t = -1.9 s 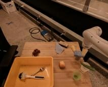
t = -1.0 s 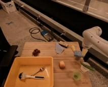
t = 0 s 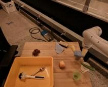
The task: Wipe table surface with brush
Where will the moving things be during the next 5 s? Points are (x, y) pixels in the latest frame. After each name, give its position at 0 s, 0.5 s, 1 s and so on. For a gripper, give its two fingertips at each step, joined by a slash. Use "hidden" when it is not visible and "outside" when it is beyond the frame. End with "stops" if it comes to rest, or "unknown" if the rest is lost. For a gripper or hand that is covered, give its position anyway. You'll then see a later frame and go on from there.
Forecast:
robot's right gripper: (83, 55)/(84, 45) (83, 55)/(84, 45) (79, 53)/(79, 42) (68, 56)/(65, 44) (66, 57)/(62, 45) (69, 58)/(64, 46) (60, 60)/(55, 48) (48, 68)/(41, 57) (46, 72)/(37, 61) (44, 73)/(35, 63) (36, 79)/(28, 69)

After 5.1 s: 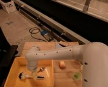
white dish brush with black bristles: (30, 77) (30, 77) (30, 77) (30, 77) (30, 77) (31, 78) (30, 76) (30, 71) (37, 61) (45, 52) (45, 52)
robot's right gripper: (35, 80)/(27, 70) (34, 81)/(26, 71) (34, 82)/(27, 73) (34, 82)/(29, 74) (33, 79)/(31, 76) (33, 79)/(32, 77) (31, 76)/(30, 74) (32, 72)/(31, 70) (40, 60)/(39, 59) (47, 53)/(46, 51) (47, 53)/(46, 51)

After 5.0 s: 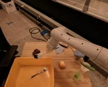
white dish brush with black bristles: (45, 52) (46, 46) (46, 46) (48, 47) (50, 48) (51, 49) (53, 50) (54, 50) (55, 48) (55, 47) (53, 51)
robot's right gripper: (47, 53)/(46, 51) (47, 48)/(47, 46) (47, 46)/(47, 45) (49, 48)/(49, 47) (51, 49)/(50, 47) (51, 49)/(51, 48) (54, 52)/(54, 51) (55, 52)/(55, 51) (55, 49)/(55, 48) (55, 48)/(55, 47) (54, 53)/(54, 51)

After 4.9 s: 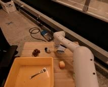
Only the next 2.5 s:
white dish brush with black bristles: (54, 50) (50, 52) (51, 50) (53, 49) (52, 49) (53, 51)
robot's right gripper: (54, 52)/(54, 50) (51, 53)/(51, 52) (52, 52)/(52, 50) (53, 50)/(53, 49) (53, 50)/(53, 49) (54, 52)/(54, 51)

